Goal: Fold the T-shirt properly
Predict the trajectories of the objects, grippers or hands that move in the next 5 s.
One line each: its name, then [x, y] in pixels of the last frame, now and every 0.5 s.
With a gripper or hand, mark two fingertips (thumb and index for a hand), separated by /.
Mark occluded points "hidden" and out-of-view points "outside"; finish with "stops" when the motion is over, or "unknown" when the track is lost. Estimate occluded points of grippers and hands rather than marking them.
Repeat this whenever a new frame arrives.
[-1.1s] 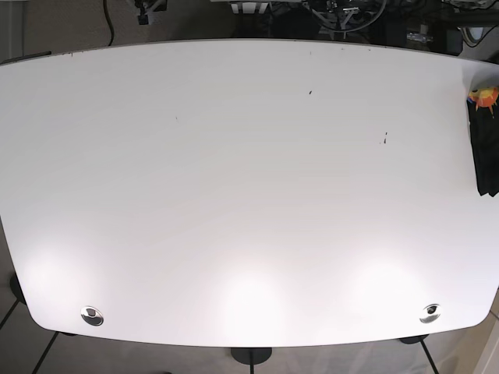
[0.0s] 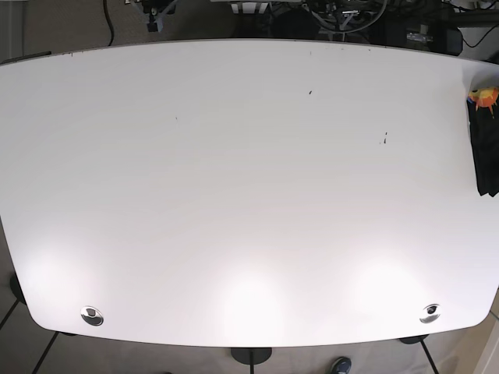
black printed T-shirt: [485, 140] [485, 140] [485, 140] [485, 140] [485, 140] [484, 150] [476, 196] [469, 243] hidden hidden hidden
human hand: outside outside outside outside [428, 343]/[444, 337] [480, 240]/[496, 220] [478, 253]/[495, 247] [475, 266]/[495, 274] outside outside outside
robot's right gripper: [170, 13]/[166, 14] [169, 19]/[164, 19] [169, 19]/[165, 20] [169, 19]/[165, 19] [169, 20]/[164, 20] [169, 20]/[165, 20] [170, 19]/[166, 19] [172, 21]/[168, 21] [172, 20]/[168, 20] [173, 23]/[169, 23] [176, 22]/[171, 22]

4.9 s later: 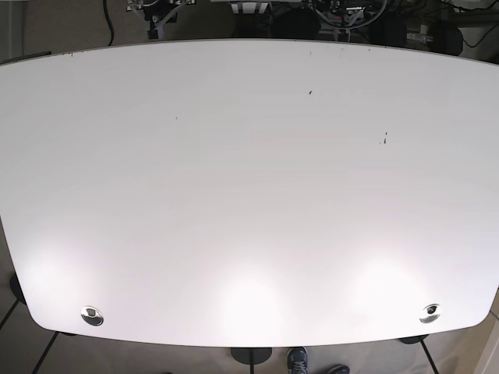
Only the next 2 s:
robot's right gripper: [173, 23]/[168, 23] [176, 23]/[172, 23] [177, 22]/[172, 22] [177, 16]/[173, 17] [177, 11]/[173, 11]

